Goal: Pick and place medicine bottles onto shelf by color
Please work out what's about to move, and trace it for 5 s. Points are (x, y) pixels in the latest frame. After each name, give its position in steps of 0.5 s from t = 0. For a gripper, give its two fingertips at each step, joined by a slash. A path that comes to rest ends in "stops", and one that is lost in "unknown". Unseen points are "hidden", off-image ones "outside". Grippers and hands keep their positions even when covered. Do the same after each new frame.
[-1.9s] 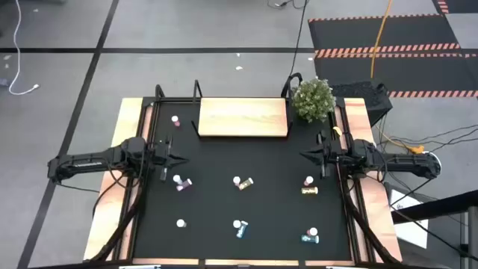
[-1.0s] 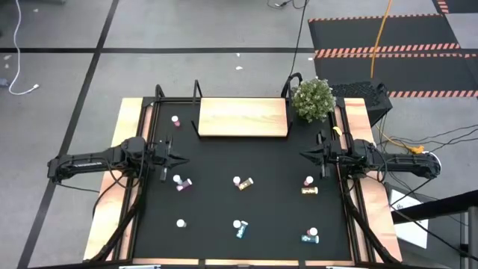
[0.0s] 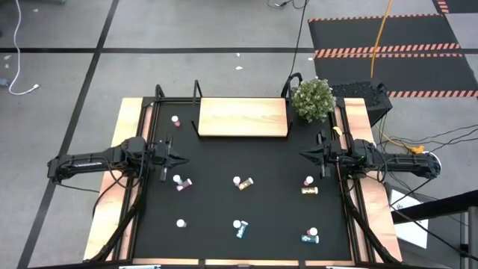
left gripper: (189, 160)/(189, 161) (189, 160)/(189, 161) (189, 160)/(189, 161) (188, 148)/(188, 149) (181, 139)/(181, 140) (181, 131)/(182, 134) (169, 120)/(167, 126) (175, 117)/(168, 123) (180, 115)/(169, 121) stops
right gripper: (300, 152)/(300, 153) (300, 152)/(300, 153) (300, 149)/(300, 151) (306, 144)/(306, 145) (313, 134)/(313, 135) (296, 125)/(296, 127) (299, 119)/(298, 122) (300, 126)/(299, 129) (300, 132)/(299, 136) (296, 134)/(295, 138) (295, 134)/(294, 138)

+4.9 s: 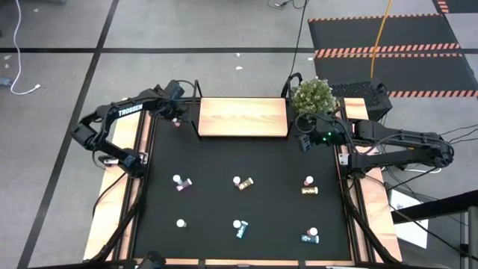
pink bottle with white cap: (176, 121) (175, 122) (173, 123) hidden hidden (214, 96) (215, 99) stops
left gripper: (179, 117)/(170, 122) (178, 118)/(170, 122) (175, 119)/(169, 123) (185, 90)/(179, 94) (207, 69)/(201, 72) (217, 92)/(211, 96) (218, 95)/(212, 99) (218, 96)/(212, 99) (219, 95)/(211, 100) stops

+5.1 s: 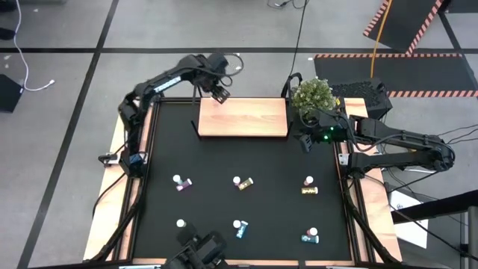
left gripper: (219, 91)/(208, 98) (210, 86)/(199, 93) (199, 105)/(188, 112) (190, 139)/(180, 147) (186, 154)/(177, 163) (184, 165)/(175, 174) (181, 174)/(173, 182) (181, 174)/(174, 181) (181, 174)/(175, 180) (183, 167)/(178, 171) (204, 137)/(199, 141)
right gripper: (293, 130)/(292, 137) (285, 122)/(283, 131) (282, 127)/(283, 137) (277, 143)/(281, 139) (269, 153)/(275, 146) (261, 161)/(267, 154) (255, 167)/(261, 161) (256, 168)/(262, 162) (257, 170)/(262, 164) (259, 168)/(264, 161) (272, 161)/(276, 154)

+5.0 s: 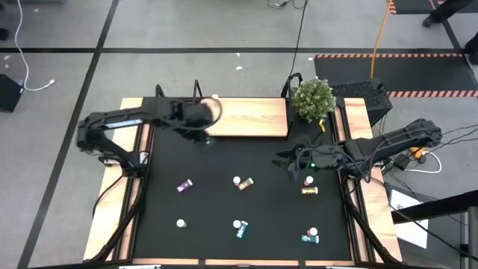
left gripper: (204, 137)/(199, 141) (226, 111)/(220, 115) (228, 105)/(222, 109) (230, 99)/(224, 103) (232, 96)/(226, 100) (233, 96)/(227, 100) (233, 96)/(227, 100) (234, 96)/(228, 100) (234, 96)/(227, 100) (233, 96)/(225, 100) (232, 95)/(223, 101)
right gripper: (272, 161)/(276, 154) (279, 164)/(282, 155) (280, 154)/(283, 146) (281, 144)/(284, 137) (281, 139)/(283, 133) stops

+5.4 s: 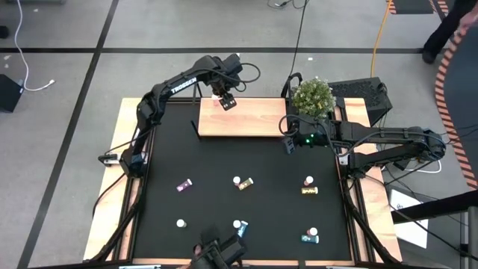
purple bottle with white cap: (184, 185) (184, 185) (184, 185) (184, 185) (184, 185) (184, 185) (184, 185) hidden hidden (211, 180) (243, 150)
left gripper: (232, 95)/(221, 101) (239, 115)/(228, 120) (244, 135)/(233, 140) (234, 143)/(224, 149) (215, 147)/(208, 155) (198, 163)/(198, 173) (182, 179)/(187, 191) (188, 179)/(193, 189) (194, 179)/(198, 187) (208, 176)/(211, 182) (245, 144)/(243, 149)
right gripper: (280, 140)/(282, 134) (275, 145)/(280, 140) (271, 152)/(276, 145) (266, 156)/(269, 148) (260, 160)/(263, 154) (257, 170)/(260, 165) (254, 180)/(258, 176) (254, 181)/(258, 176) (254, 183)/(258, 177) (256, 184)/(259, 177) (258, 179)/(259, 167)

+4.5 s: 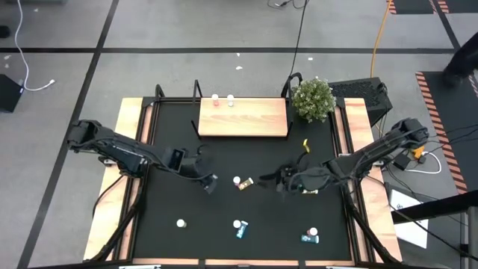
purple bottle with white cap: (211, 180) (243, 150) (244, 140) (244, 138) (244, 137) (246, 143) (252, 152) (256, 155) stops
left gripper: (208, 176)/(211, 182) (245, 144)/(243, 149) (247, 135)/(246, 140) (248, 133)/(246, 138) (248, 131)/(246, 138) (245, 132)/(242, 146) (247, 137)/(241, 150) (255, 141)/(245, 149) (259, 147)/(249, 155) stops
right gripper: (256, 184)/(259, 177) (258, 179)/(259, 167) (248, 154)/(249, 140) (245, 149)/(246, 138) (243, 146)/(243, 139) (245, 152)/(246, 146) (251, 160)/(254, 153) (256, 162)/(260, 155) stops

